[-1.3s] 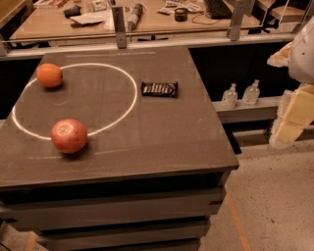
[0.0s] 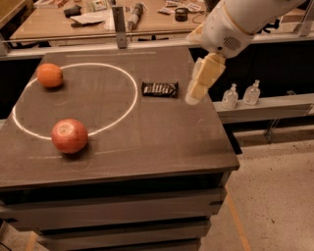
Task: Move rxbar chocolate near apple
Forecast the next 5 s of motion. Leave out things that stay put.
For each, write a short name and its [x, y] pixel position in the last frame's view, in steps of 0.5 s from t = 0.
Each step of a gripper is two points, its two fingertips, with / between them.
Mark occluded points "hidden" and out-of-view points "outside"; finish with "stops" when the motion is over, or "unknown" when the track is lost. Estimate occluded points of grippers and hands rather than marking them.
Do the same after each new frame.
black chocolate RXBAR: [159, 90] [159, 90] [159, 90] [159, 90] [158, 91] [155, 97] [157, 96] [161, 89] [152, 88] [137, 93] [123, 101]
robot gripper with yellow fingers: [191, 101]/[188, 38] [174, 103]/[172, 52] [164, 107]/[163, 64] [157, 112]/[159, 75] [154, 111]/[157, 84] [154, 106]/[154, 89] [157, 101]/[156, 88] [161, 95]/[159, 82] [153, 95]/[151, 81] [139, 100]/[136, 85] [125, 109]/[121, 92]

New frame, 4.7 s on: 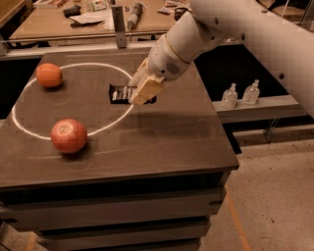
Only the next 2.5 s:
black chocolate RXBAR: [132, 95] [121, 104] [116, 112] [112, 118] [110, 122] [112, 126]
robot gripper with yellow fingers: [134, 102]/[131, 86] [123, 112]/[119, 95] [118, 119]/[114, 102] [115, 125]/[111, 109] [112, 129]/[108, 113] [111, 133]/[108, 108]

